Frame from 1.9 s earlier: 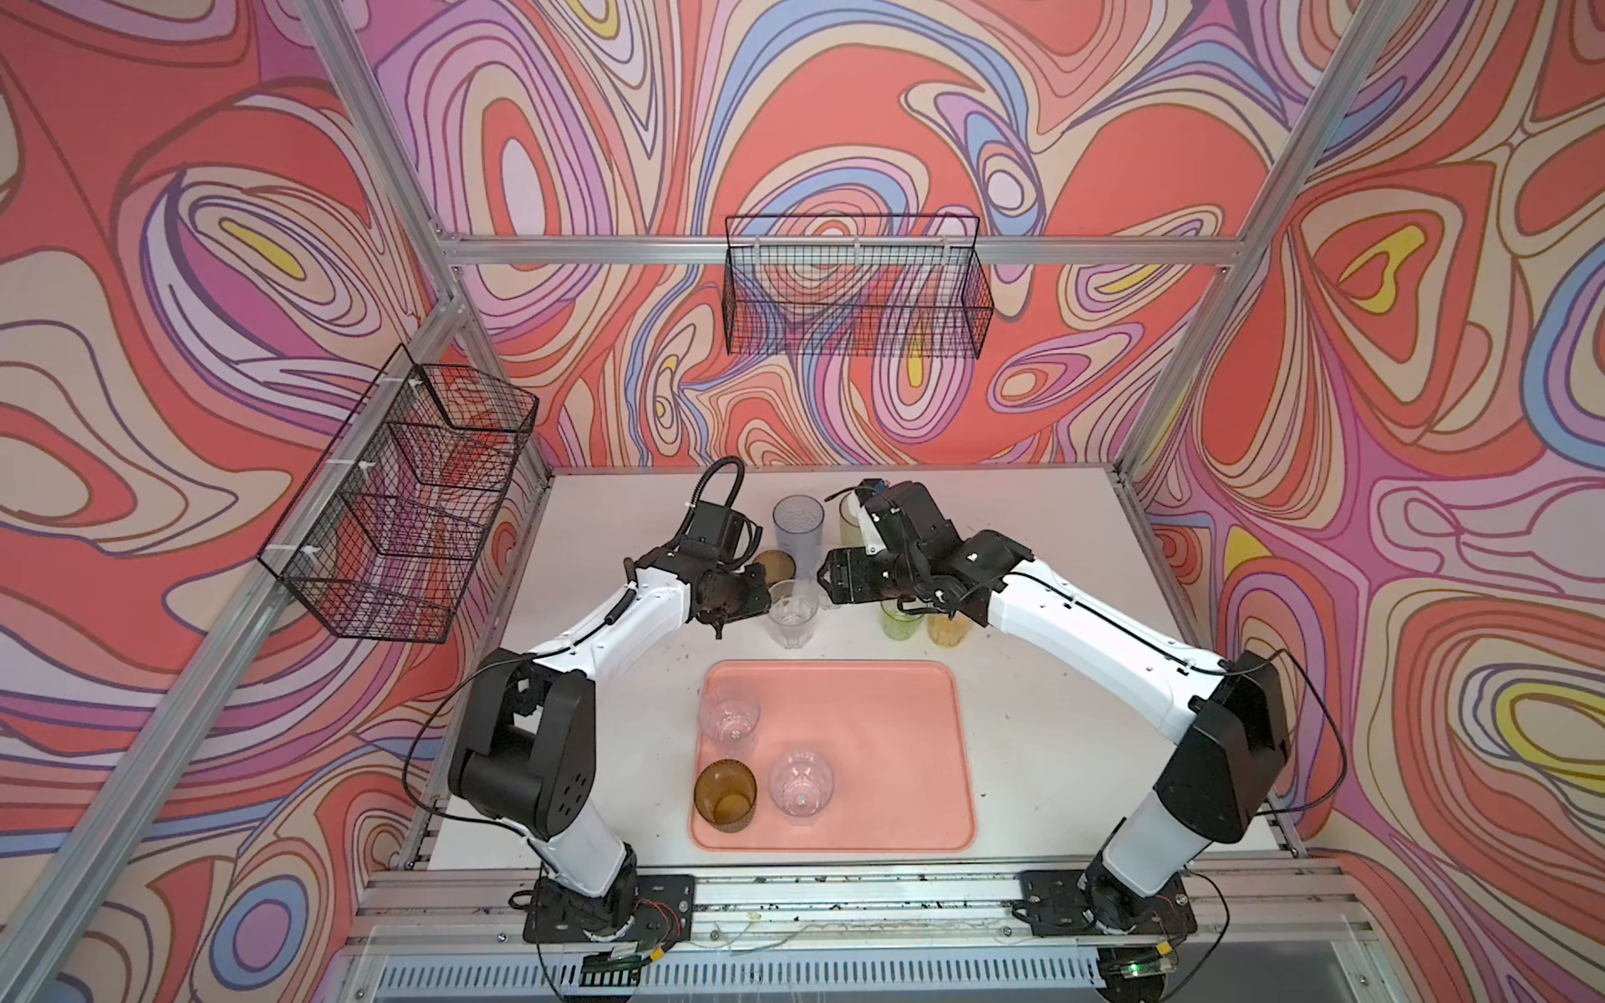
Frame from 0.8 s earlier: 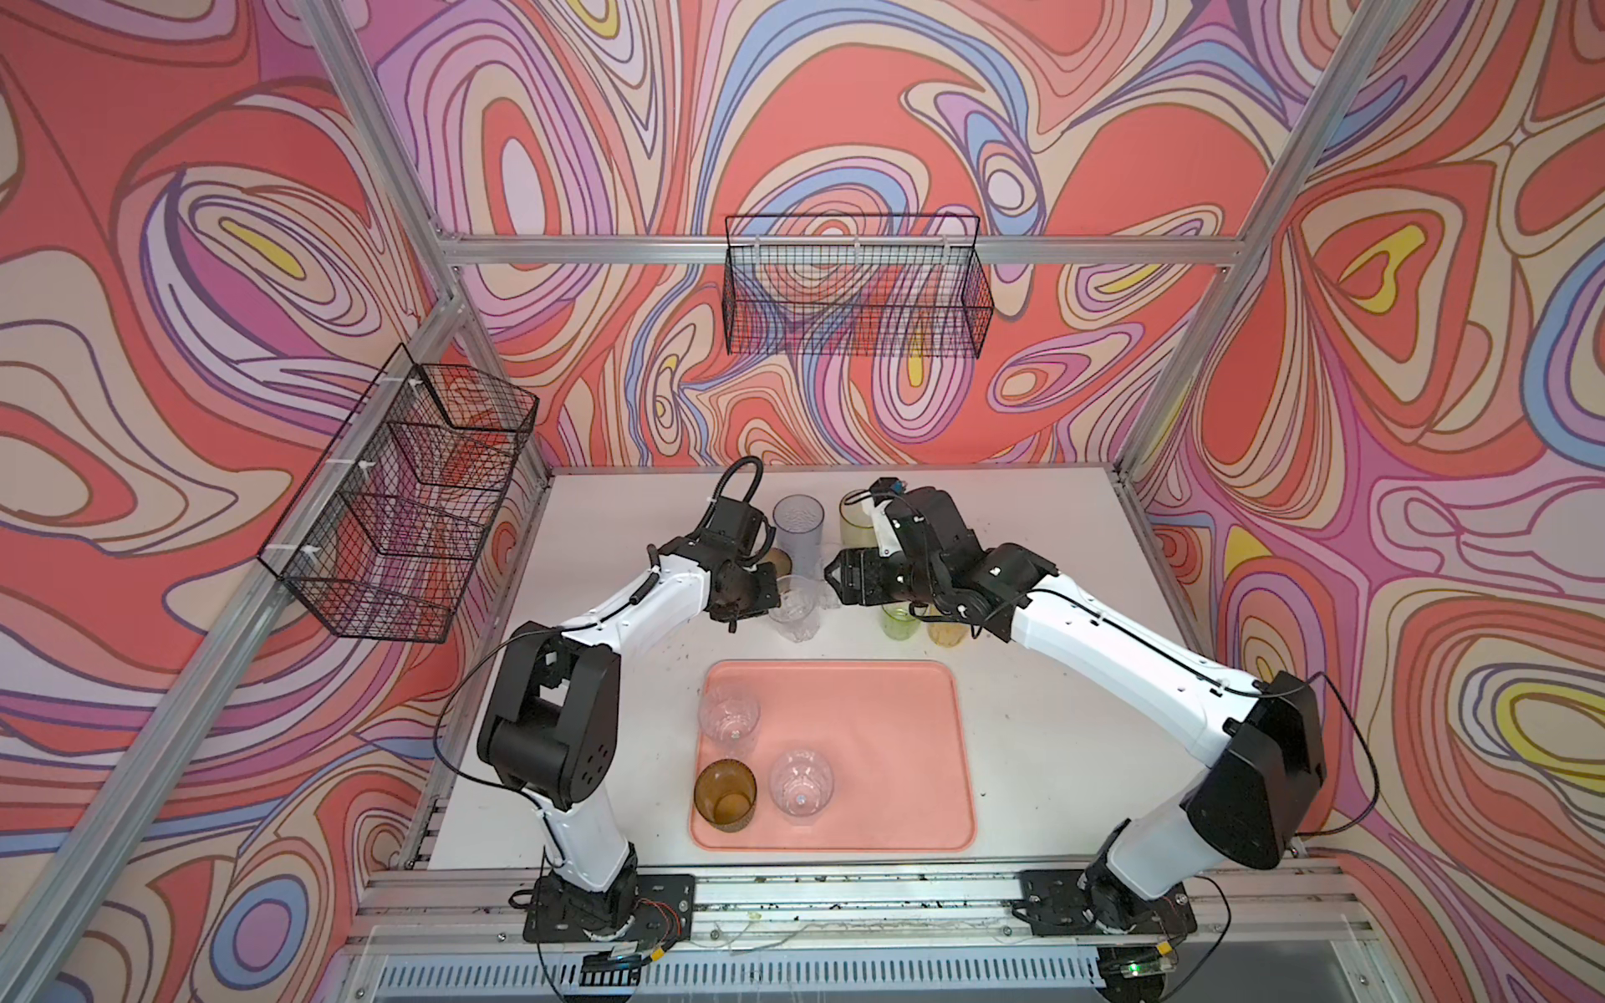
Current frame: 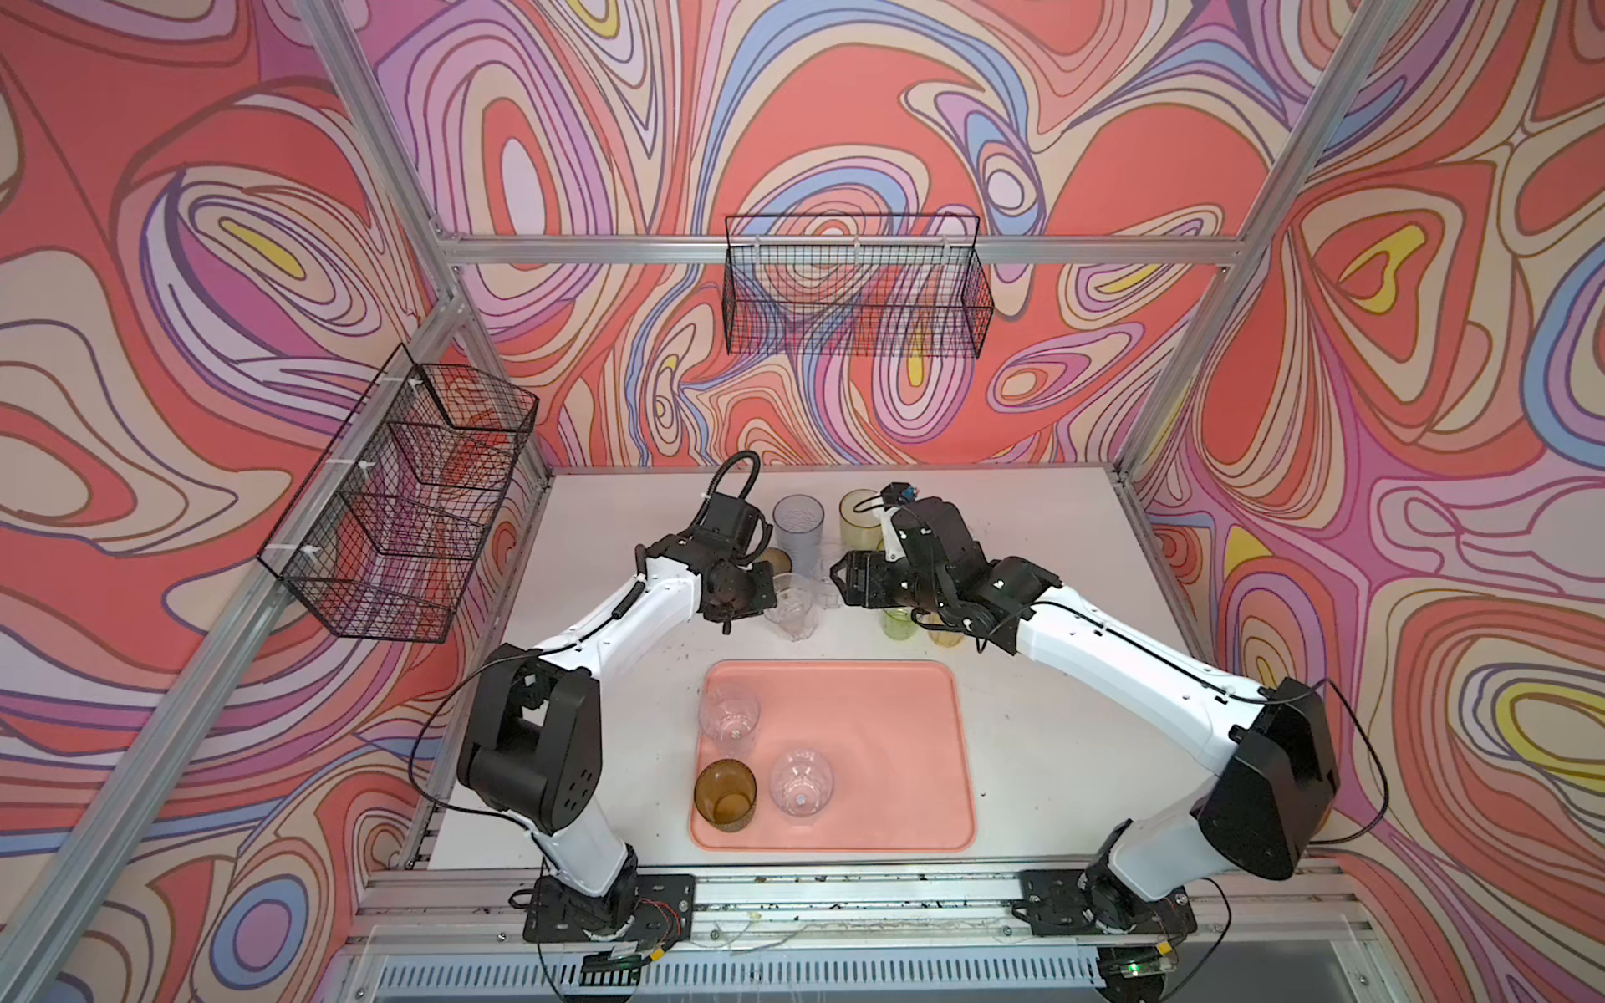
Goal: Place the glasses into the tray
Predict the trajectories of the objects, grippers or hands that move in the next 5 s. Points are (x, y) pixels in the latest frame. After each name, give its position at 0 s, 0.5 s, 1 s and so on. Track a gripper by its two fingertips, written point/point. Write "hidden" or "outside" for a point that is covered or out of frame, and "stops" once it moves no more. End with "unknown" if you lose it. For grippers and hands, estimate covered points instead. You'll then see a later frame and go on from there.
wide clear glass: (795, 607) (787, 622) (793, 662) (797, 677) (802, 693) (801, 700) stops
robot's left gripper: (762, 603)/(764, 602) (757, 619)/(759, 618) (760, 657)/(763, 657) (764, 676)/(767, 676) (768, 686)/(770, 686) (768, 696)/(771, 696) (757, 692)/(785, 697) (757, 648)/(822, 656) (766, 640)/(831, 647) (750, 621)/(815, 625) (740, 609)/(806, 613)
robot's right gripper: (832, 572)/(875, 571) (833, 571)/(875, 572) (841, 579)/(882, 584) (841, 578)/(883, 585) (840, 578)/(882, 585) (838, 580)/(879, 588) (835, 584)/(874, 592) (839, 593)/(878, 601) (842, 593)/(882, 598) (837, 598)/(876, 602) (846, 607)/(882, 607)

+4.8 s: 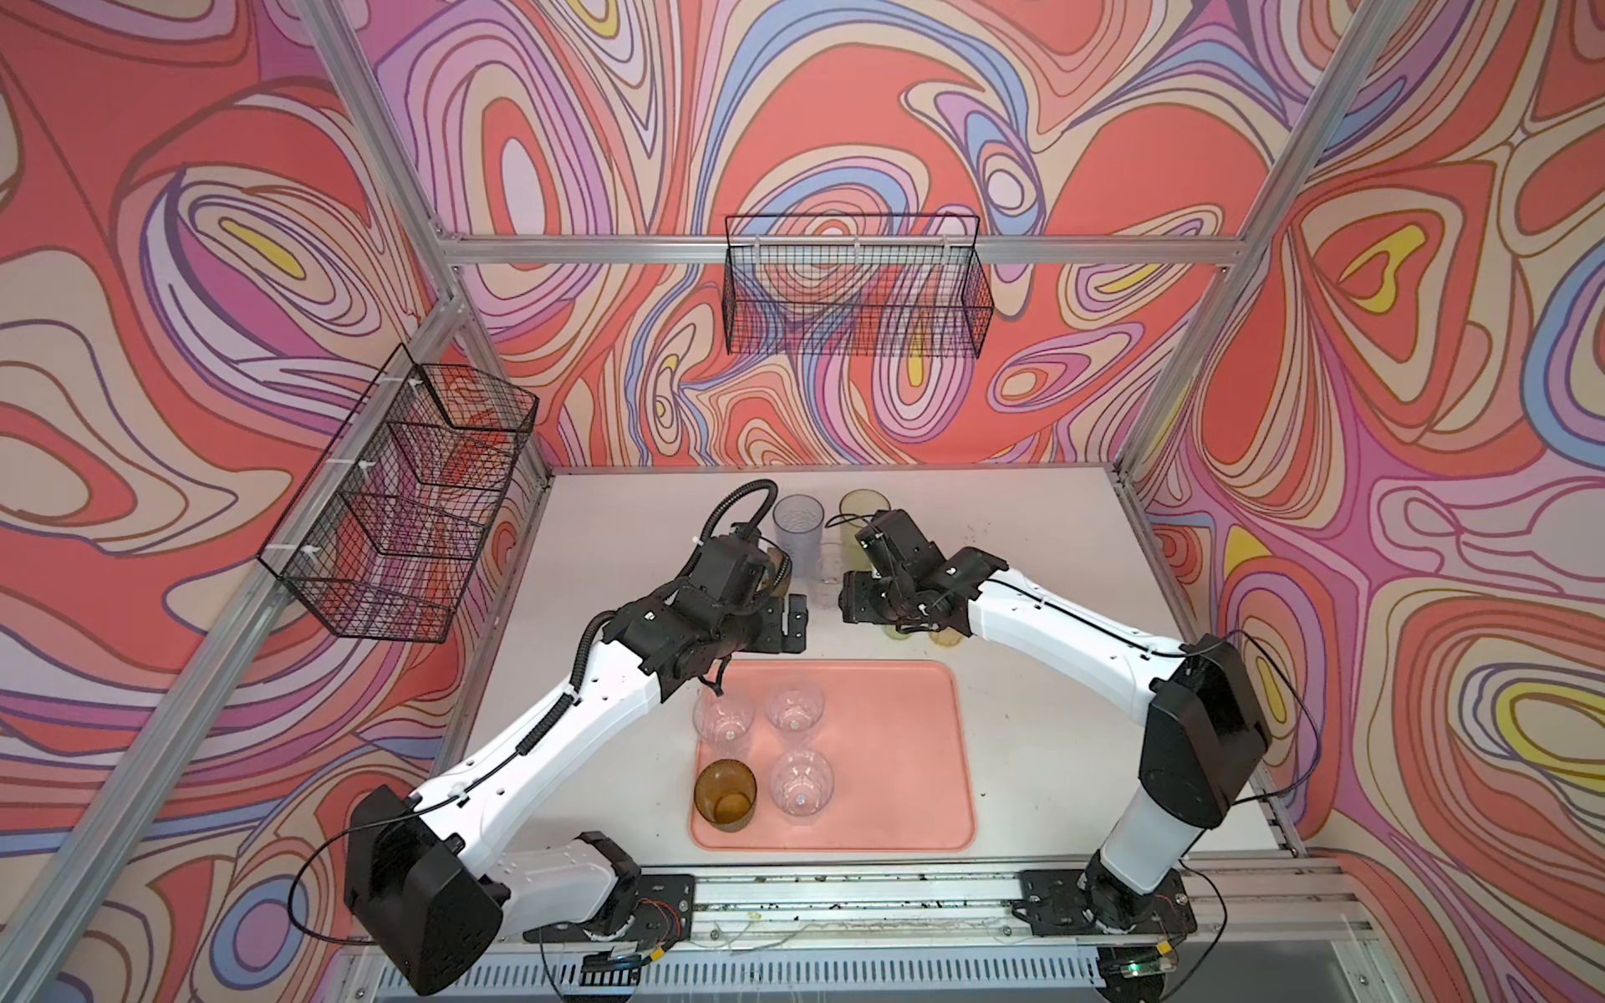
short green glass: (900, 614) (900, 614) (900, 614) (900, 614) (900, 615) (900, 618) (897, 625) (890, 626) (881, 620) (874, 627) (871, 657)
robot's left gripper: (740, 613)/(806, 616) (744, 605)/(809, 608) (745, 603)/(809, 605) (744, 606)/(808, 608) (736, 607)/(801, 608) (733, 610)/(798, 610) (726, 613)/(792, 612) (724, 617)/(790, 615) (721, 618)/(787, 617) stops
robot's right gripper: (841, 601)/(878, 603) (850, 613)/(885, 613) (854, 611)/(888, 610) (855, 609)/(887, 607) (859, 611)/(885, 610) (863, 612)/(884, 610) (863, 617)/(876, 616) (862, 616)/(867, 616) (863, 611)/(863, 611) (861, 601)/(861, 601) (869, 622)/(869, 622)

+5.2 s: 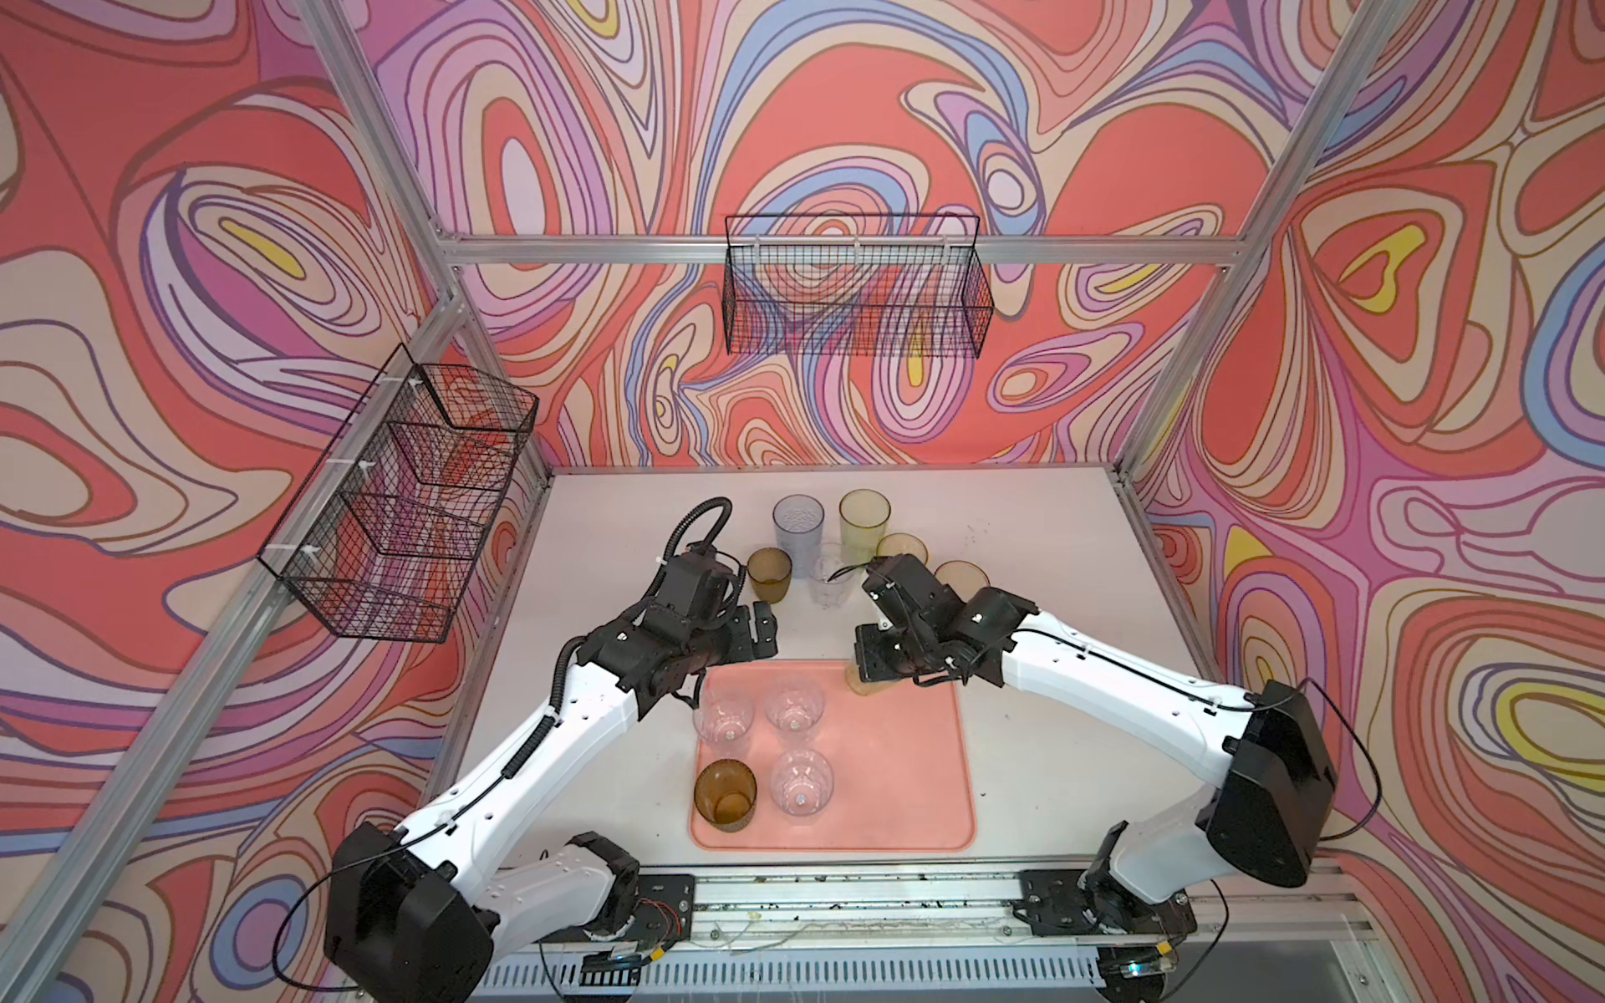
short green glass: (870, 670) (873, 742) (873, 763) stops
robot's left gripper: (711, 633)/(774, 623) (714, 638)/(775, 627) (714, 636)/(776, 624) (712, 634)/(773, 623) (711, 633)/(772, 621) (713, 632)/(774, 620) (712, 630)/(773, 618) (718, 618)/(779, 606) (722, 593)/(778, 580) (712, 592)/(755, 575) (735, 570)/(759, 561)
robot's right gripper: (861, 658)/(861, 658) (861, 739)/(861, 739) (855, 762)/(855, 762) (845, 772)/(845, 772) (843, 771)/(854, 769) (831, 758)/(858, 753) (819, 744)/(854, 737) (822, 707)/(872, 697) (830, 663)/(891, 648) (869, 663)/(928, 649) (867, 664)/(926, 651)

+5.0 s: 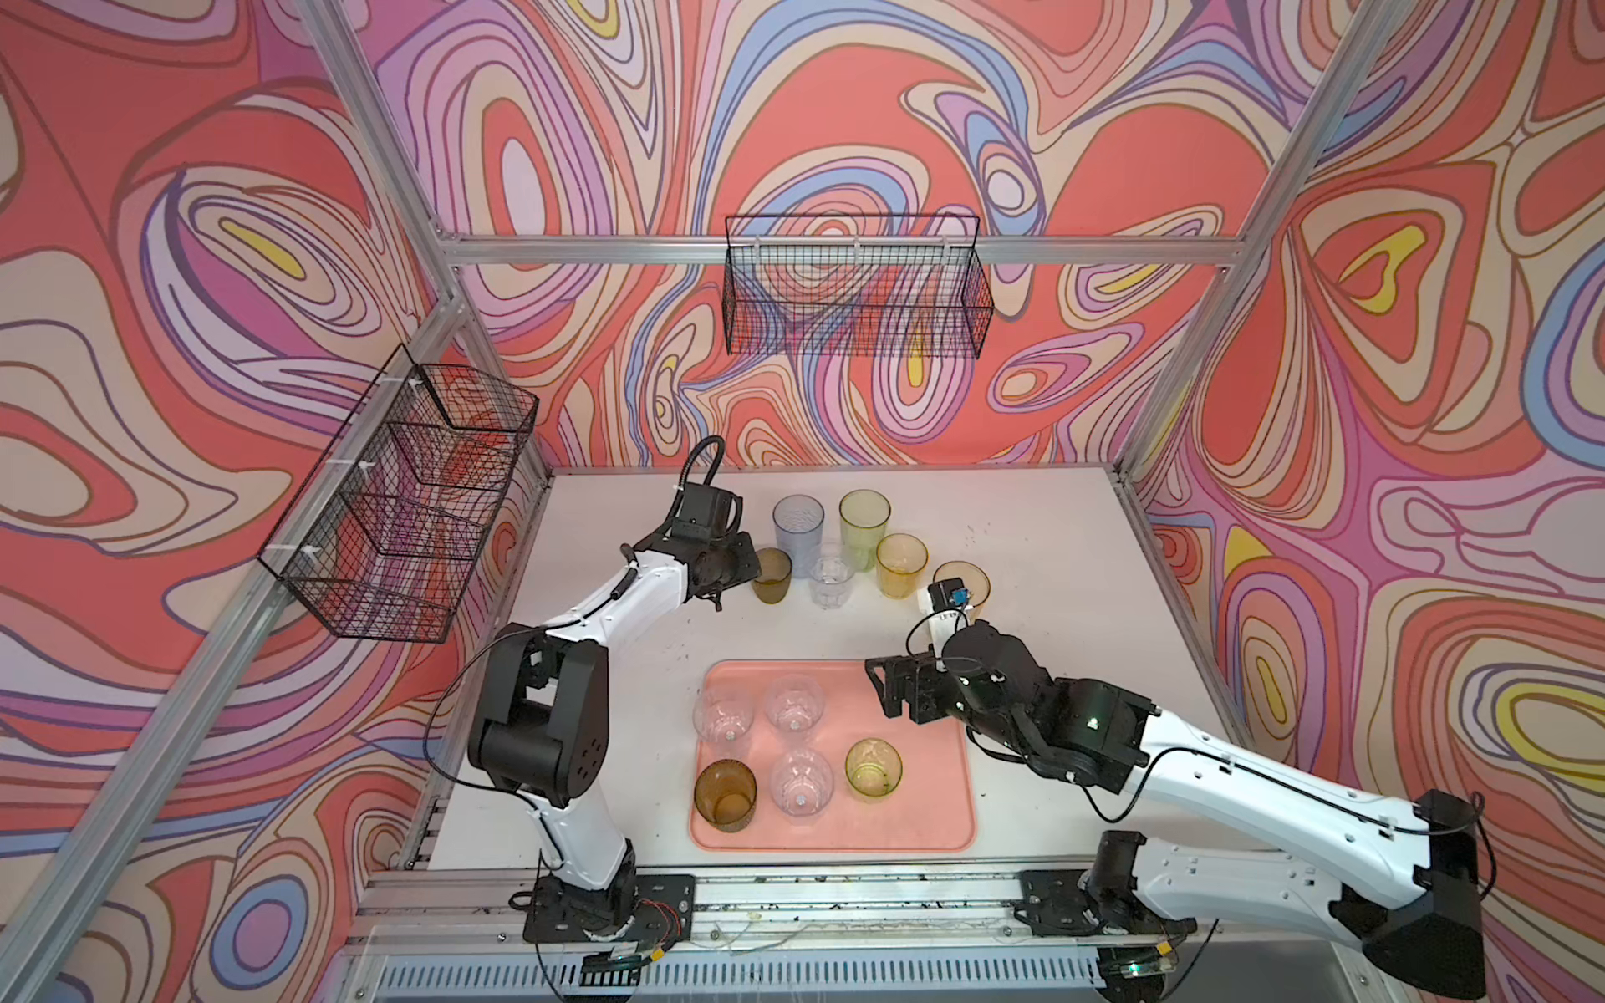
short brown glass: (772, 574) (769, 573) (766, 572) (761, 573) (752, 582) (757, 595) (786, 613) (813, 629) (838, 643) (861, 662) (868, 679)
robot's left gripper: (735, 570)/(759, 561) (743, 567)/(754, 563) (746, 568)/(748, 568) (740, 581)/(742, 580) (730, 586)/(733, 585) (735, 598)/(737, 598) (761, 611)/(764, 611) (788, 631)/(791, 632) (806, 633)/(809, 633) (839, 653)/(842, 654) (846, 668)/(849, 669)
robot's right gripper: (867, 664)/(926, 651) (869, 664)/(928, 652) (878, 658)/(937, 649) (884, 662)/(941, 657) (892, 668)/(948, 661) (897, 670)/(950, 663) (904, 671)/(956, 667) (907, 662)/(957, 665) (923, 659)/(973, 666) stops

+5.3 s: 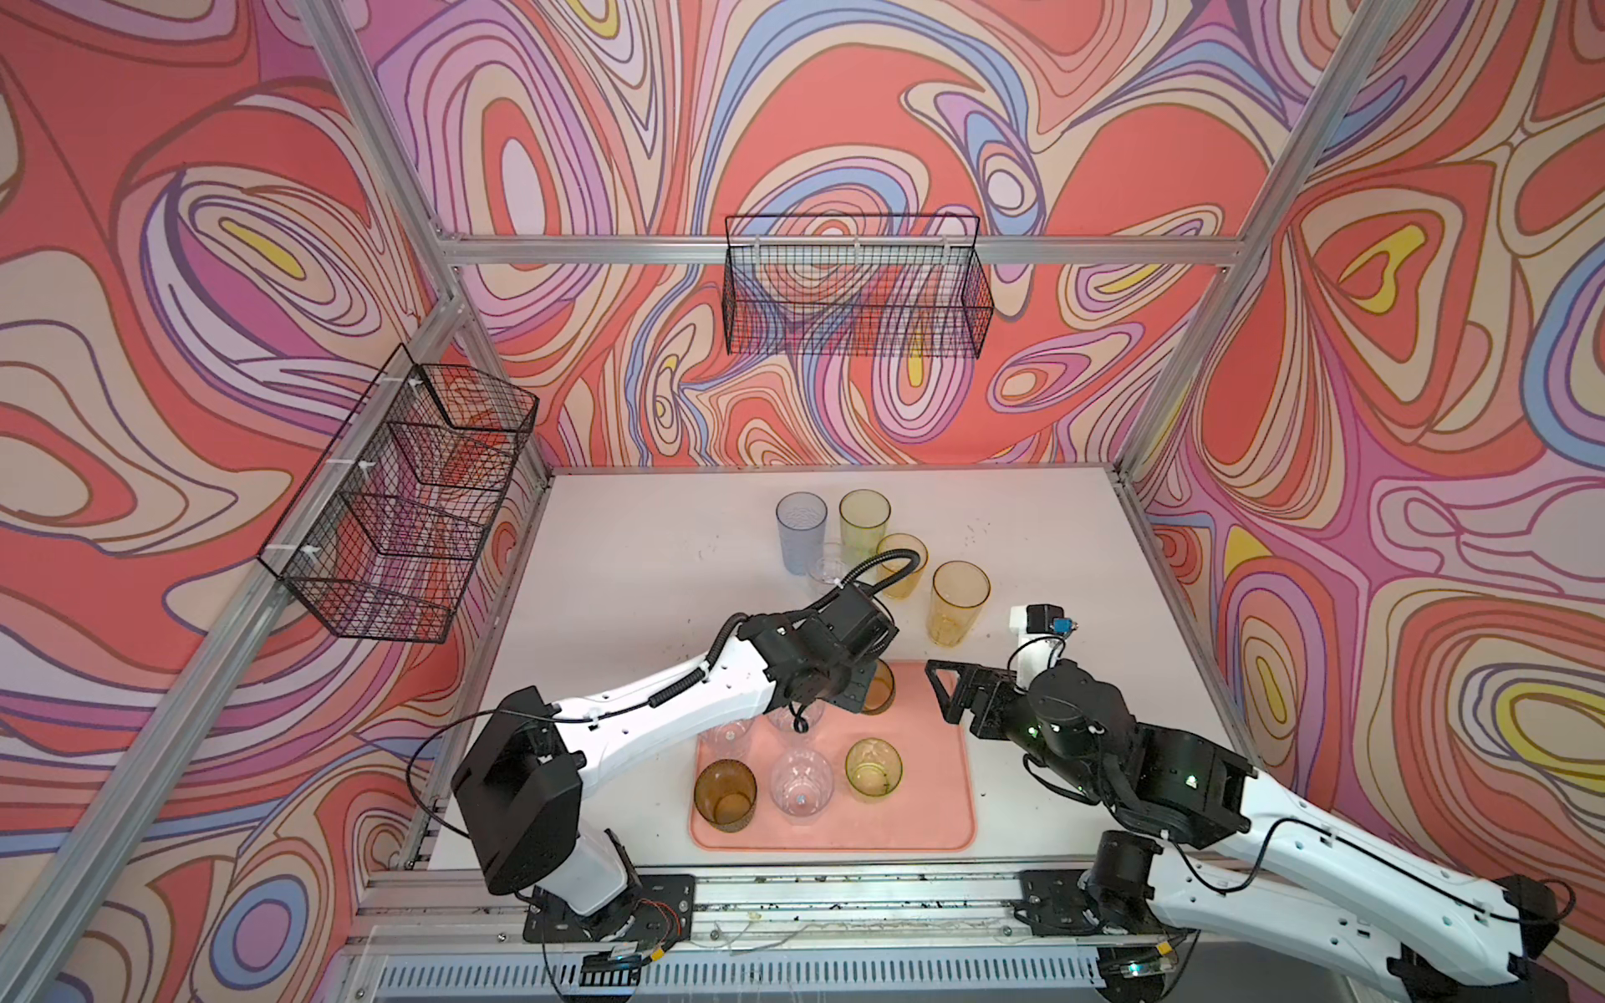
robot's left gripper: (847, 675)/(849, 676) (845, 679)/(847, 681) (847, 685)/(850, 687) (847, 686)/(850, 688) (847, 689)/(849, 690) (845, 690)/(848, 691) (845, 689)/(850, 691) (843, 686)/(855, 692) (836, 668)/(869, 683) (810, 637)/(869, 660) (772, 582)/(836, 586)
robot's right gripper: (929, 665)/(981, 673) (930, 666)/(982, 674) (930, 668)/(983, 677) (930, 669)/(983, 677) (930, 669)/(983, 677) (930, 669)/(983, 677) (930, 669)/(983, 677) (930, 669)/(983, 677) (928, 670)/(981, 678) (919, 655)/(973, 663) (929, 628)/(986, 639)

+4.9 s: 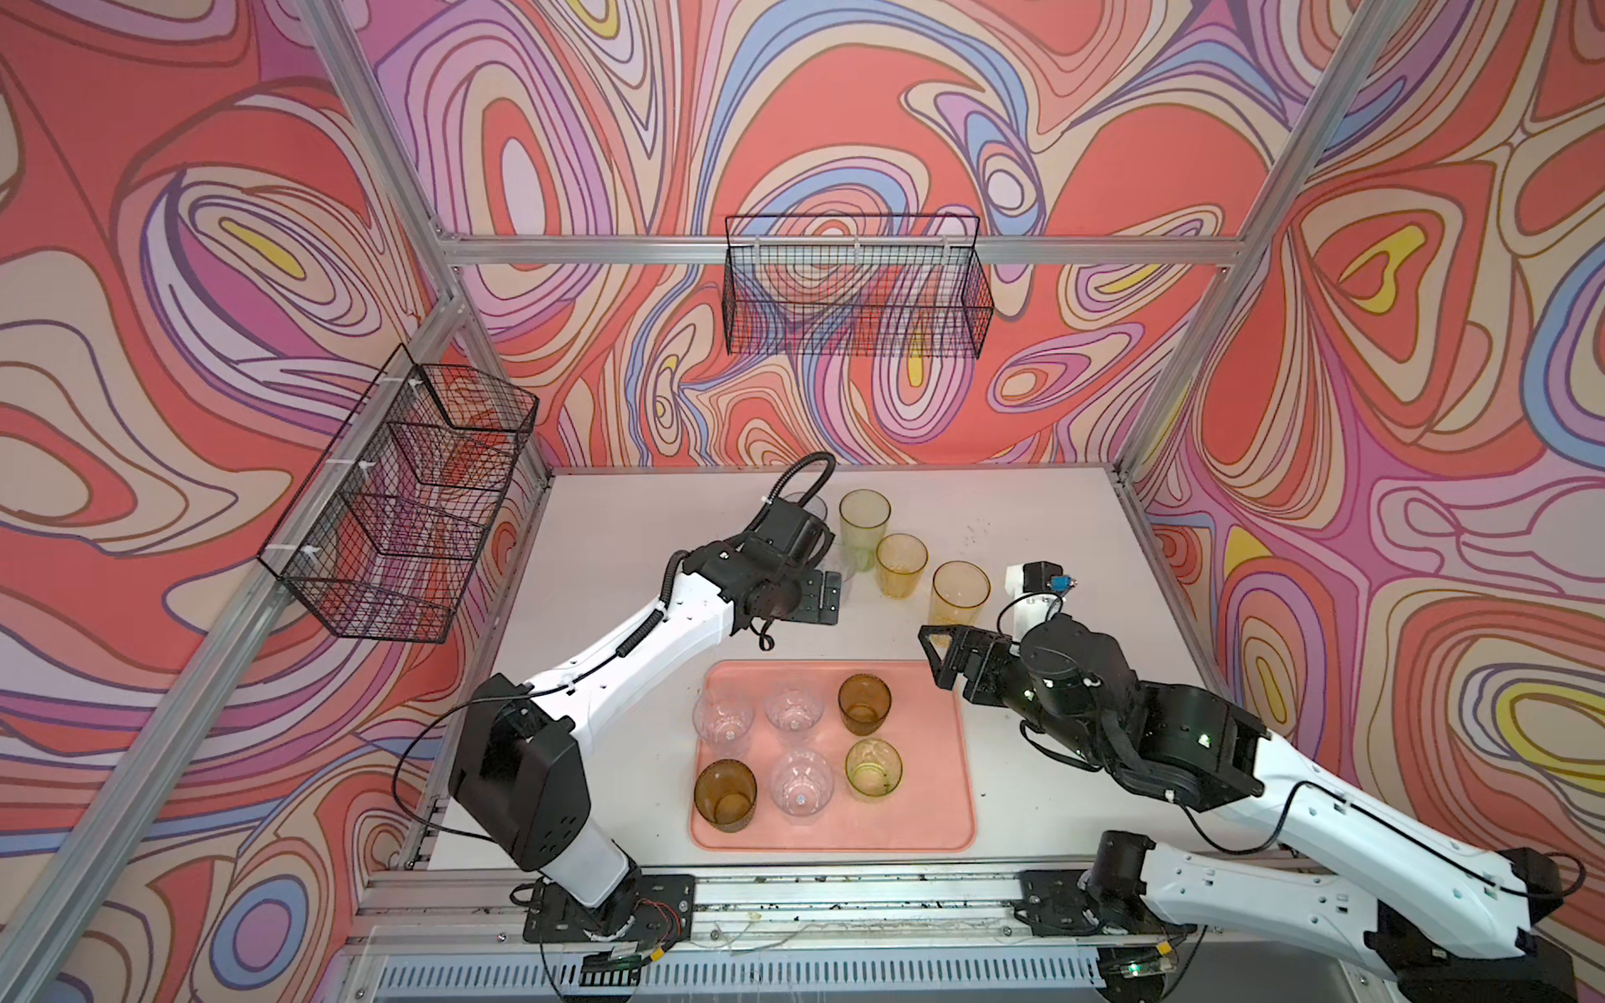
robot's left gripper: (768, 594)/(833, 600) (783, 577)/(844, 579) (770, 573)/(829, 571) (772, 575)/(830, 573) (790, 563)/(822, 562) (798, 564)/(815, 564) (807, 562)/(812, 562) (804, 575)/(807, 575) (796, 585)/(799, 585) stops
robot's right gripper: (923, 631)/(980, 642) (960, 606)/(1018, 621) (945, 610)/(1006, 624) (943, 609)/(1005, 623) (954, 620)/(1015, 633) (949, 634)/(1009, 646) (954, 640)/(1014, 653) (958, 648)/(1018, 663) (944, 653)/(1005, 666) (922, 661)/(978, 671) (898, 661)/(953, 671)

